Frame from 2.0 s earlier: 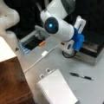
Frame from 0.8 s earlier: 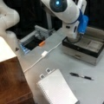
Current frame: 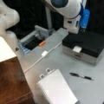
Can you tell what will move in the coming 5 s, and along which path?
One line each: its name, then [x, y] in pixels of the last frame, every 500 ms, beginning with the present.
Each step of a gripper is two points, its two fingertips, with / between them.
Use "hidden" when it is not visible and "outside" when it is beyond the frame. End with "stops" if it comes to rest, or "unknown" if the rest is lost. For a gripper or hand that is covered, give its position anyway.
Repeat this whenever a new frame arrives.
gripper: [82, 17]/[82, 17] [83, 18]/[83, 18] [80, 28]/[83, 19] [76, 43]/[81, 30] [74, 52]/[78, 39] [74, 56]/[77, 44] [74, 56]/[77, 43] [76, 54]/[78, 41] [76, 54]/[78, 42] [77, 51]/[78, 44] [78, 48]/[78, 47]

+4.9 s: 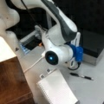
black jewelry box lid with grey lining: [87, 40] [87, 39] [88, 36] [89, 33] [90, 30] [90, 29] [91, 27] [92, 25] [93, 23] [93, 22] [94, 21]
gripper: [78, 48]/[78, 47] [78, 47]/[78, 46] [79, 41]/[79, 39] [81, 35]/[81, 34] [83, 30]/[83, 29] [84, 27]/[84, 26] [86, 24]/[86, 22] [88, 19]/[88, 17] [90, 17]/[90, 15] [92, 14]/[92, 12] [95, 14]/[95, 10]

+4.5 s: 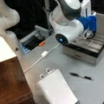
black jewelry box lid with grey lining: [93, 22] [94, 21] [94, 21] [95, 20] [95, 19] stops
gripper: [92, 14]/[92, 12] [95, 14]/[95, 10] [96, 17]/[97, 5] [96, 17]/[98, 4] [99, 15]/[101, 2] [97, 15]/[100, 2] [92, 17]/[95, 3] [86, 25]/[90, 10] [78, 33]/[84, 17] [69, 41]/[76, 26] [63, 47]/[72, 35]

